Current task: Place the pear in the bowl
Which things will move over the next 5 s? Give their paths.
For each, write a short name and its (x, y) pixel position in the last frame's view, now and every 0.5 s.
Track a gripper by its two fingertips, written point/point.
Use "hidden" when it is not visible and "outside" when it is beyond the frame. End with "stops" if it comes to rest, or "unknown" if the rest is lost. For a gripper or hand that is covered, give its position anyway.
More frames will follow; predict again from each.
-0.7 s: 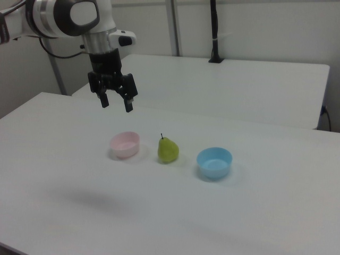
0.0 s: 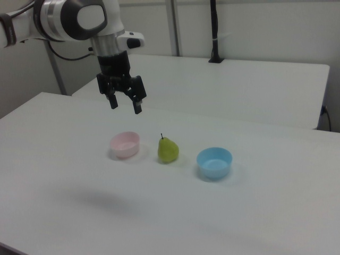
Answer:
green pear: (168, 150) (168, 150) (168, 150) (168, 150) (168, 150) (159, 142) (148, 133) (139, 129) (131, 134) (124, 140) (121, 142)
gripper: (139, 112)/(118, 108) (157, 121)/(136, 115) (163, 123)/(141, 119) (172, 142)/(151, 139) (177, 152)/(157, 150) (178, 152)/(163, 150) (166, 140)/(150, 138) (139, 134)/(124, 131) (128, 140)/(114, 138) (130, 142)/(115, 140) (133, 140)/(116, 136)

